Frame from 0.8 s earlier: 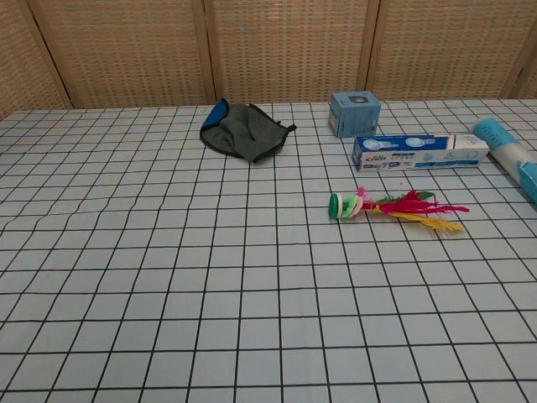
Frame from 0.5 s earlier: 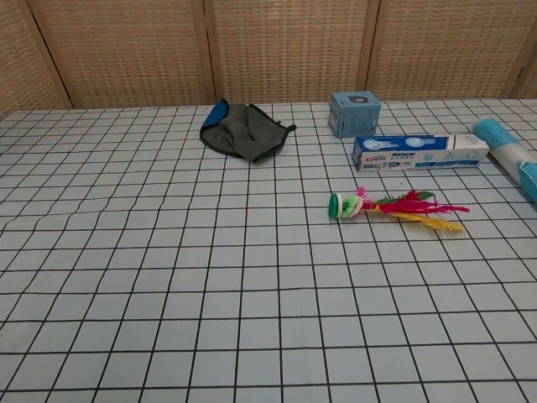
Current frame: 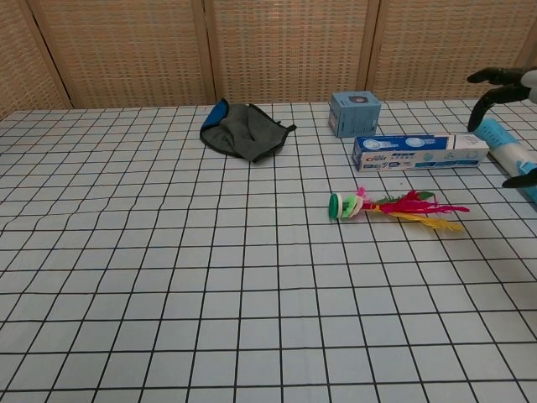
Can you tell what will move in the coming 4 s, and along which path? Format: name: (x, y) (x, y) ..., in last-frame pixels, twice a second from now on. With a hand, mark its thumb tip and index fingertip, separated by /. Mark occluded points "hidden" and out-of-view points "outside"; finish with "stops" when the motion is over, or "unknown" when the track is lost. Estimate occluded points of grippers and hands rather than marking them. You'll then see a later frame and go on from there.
feathered shuttlecock: (393, 208) (393, 208) (393, 208) (394, 202) (392, 189) (405, 153) (405, 155) (394, 171) (379, 162)
five-fingered robot hand: (503, 186)/(470, 130) (434, 203)/(425, 186) (434, 216)/(427, 201) (431, 201)/(426, 189) (426, 177)/(422, 169) (422, 127)/(418, 120) (417, 132)/(411, 125) (411, 175)/(377, 131) (492, 144)/(449, 35)

